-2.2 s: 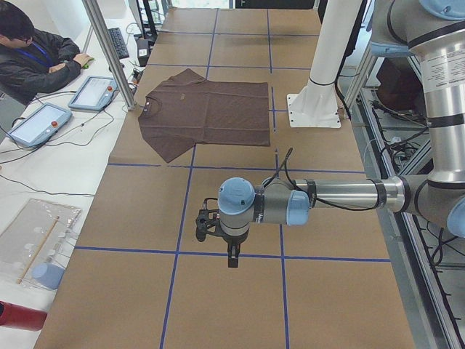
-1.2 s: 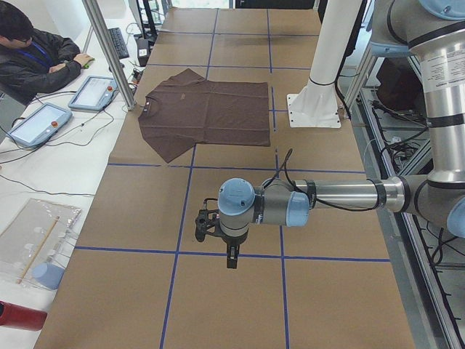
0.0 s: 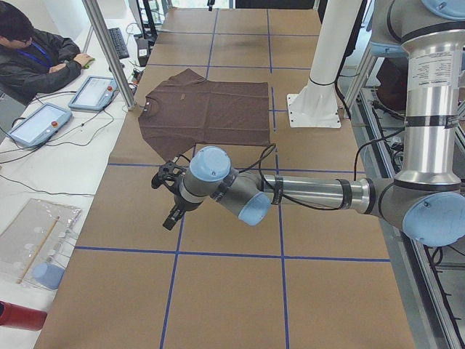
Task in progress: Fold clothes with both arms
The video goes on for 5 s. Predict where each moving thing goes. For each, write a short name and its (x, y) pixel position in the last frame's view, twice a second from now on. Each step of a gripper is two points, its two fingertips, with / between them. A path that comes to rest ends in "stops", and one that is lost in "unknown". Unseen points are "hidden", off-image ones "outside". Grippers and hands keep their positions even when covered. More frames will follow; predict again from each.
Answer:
robot's right gripper: (210, 11)/(209, 7) (196, 40)/(196, 36) (188, 60)/(189, 56) (190, 68)/(191, 63) (189, 71)/(190, 66) (189, 71)/(190, 67) (188, 72)/(189, 67) (188, 72)/(189, 67) (188, 72)/(189, 68) (187, 71)/(187, 71) (183, 72)/(183, 72)

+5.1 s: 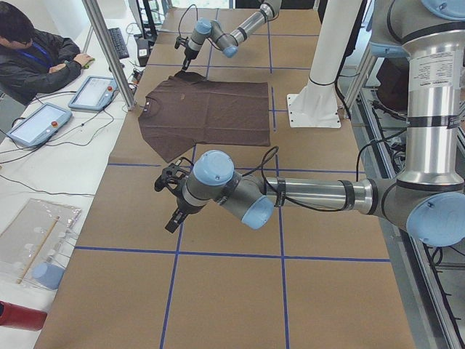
robot's left gripper: (171, 227)/(187, 205) (171, 227)/(187, 205) (171, 227)/(187, 206) (166, 216)/(184, 196) (167, 189)/(184, 172) (173, 171)/(180, 153) (171, 154)/(172, 145) (166, 158)/(167, 149) (167, 161)/(168, 153) stops
robot's right gripper: (182, 73)/(182, 73) (182, 82)/(182, 82) (184, 86)/(184, 85) (180, 84)/(182, 75) (182, 67)/(183, 58) (189, 55)/(188, 47) stops

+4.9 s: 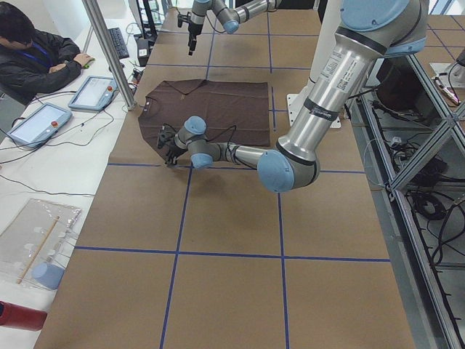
robot's left gripper: (167, 164)/(168, 156) (167, 163)/(168, 156) (167, 163)/(168, 156) (167, 163)/(168, 158) (167, 162)/(168, 158) (168, 159)/(169, 158) (168, 144)/(168, 144) (173, 128)/(173, 127) (176, 123)/(176, 123) (177, 126)/(177, 120) (186, 126)/(188, 112)
robot's right gripper: (190, 55)/(190, 47) (190, 55)/(190, 47) (191, 55)/(190, 47) (191, 55)/(190, 47) (191, 55)/(190, 47) (191, 55)/(190, 47) (191, 55)/(190, 47) (191, 55)/(190, 47) (191, 55)/(190, 47) (191, 55)/(191, 47) (199, 58)/(199, 51)

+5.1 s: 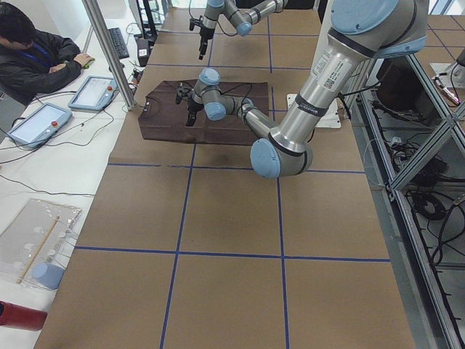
robot's left gripper: (188, 125)/(190, 111) (217, 119)/(221, 104) (243, 129)/(245, 114) (264, 142)/(264, 133) (268, 146)/(267, 138) (268, 146)/(267, 139) (268, 146)/(267, 140) (268, 147)/(267, 140) (267, 144)/(267, 143) stops
robot's right gripper: (201, 60)/(201, 52) (230, 67)/(230, 60) (251, 69)/(252, 62) (256, 69)/(257, 63) (256, 69)/(257, 62) (256, 69)/(257, 62) (255, 69)/(256, 62) (255, 69)/(256, 62) (255, 69)/(256, 62) (256, 70)/(258, 64) (260, 79)/(263, 74)

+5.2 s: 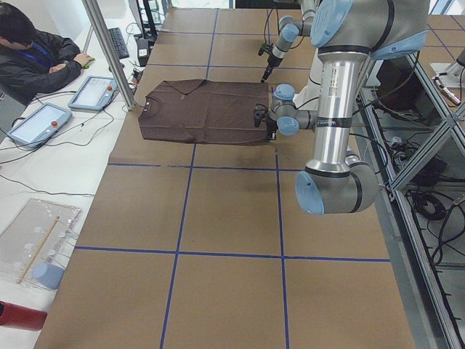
brown T-shirt: (205, 113) (205, 113) (205, 113) (205, 113) (205, 113) (211, 111) (221, 109) (230, 107) (225, 108) (219, 109) (217, 109)
robot's left gripper: (267, 140)/(267, 139) (267, 138)/(267, 138) (267, 138)/(267, 138) (267, 137)/(267, 137) (267, 137)/(267, 137) (267, 137)/(267, 136) (274, 120)/(274, 120) (288, 94)/(288, 93) (269, 95)/(269, 95) (240, 100)/(240, 99) (218, 110)/(218, 110)
robot's right gripper: (262, 82)/(265, 77) (262, 85)/(265, 79) (263, 85)/(265, 81) (263, 86)/(265, 81) (263, 86)/(265, 82) (263, 84)/(264, 84) (266, 73)/(266, 73) (280, 47)/(280, 47) (264, 44)/(264, 44) (242, 42)/(242, 42) (221, 57)/(221, 56)

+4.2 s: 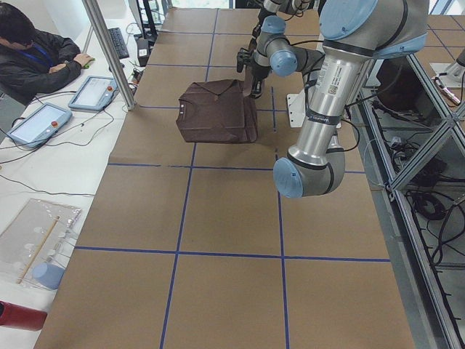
brown T-shirt: (220, 109) (218, 109) (216, 110) (214, 110) (214, 110) (213, 111) (213, 111) (213, 111) (213, 112) (213, 113) (210, 117)
robot's left gripper: (253, 97)/(253, 97) (229, 103)/(229, 103) (208, 117)/(208, 117) (195, 126)/(195, 125) (192, 130)/(192, 129) (191, 131)/(192, 129) (198, 132)/(201, 120) (225, 140)/(228, 126) (242, 141)/(243, 130) (243, 137)/(243, 136) (226, 144)/(226, 144)
robot's right gripper: (253, 43)/(253, 42) (231, 49)/(232, 48) (214, 63)/(214, 63) (202, 73)/(202, 73) (201, 75)/(201, 75) (202, 77)/(202, 77) (201, 81)/(204, 75) (208, 74)/(211, 66) stops

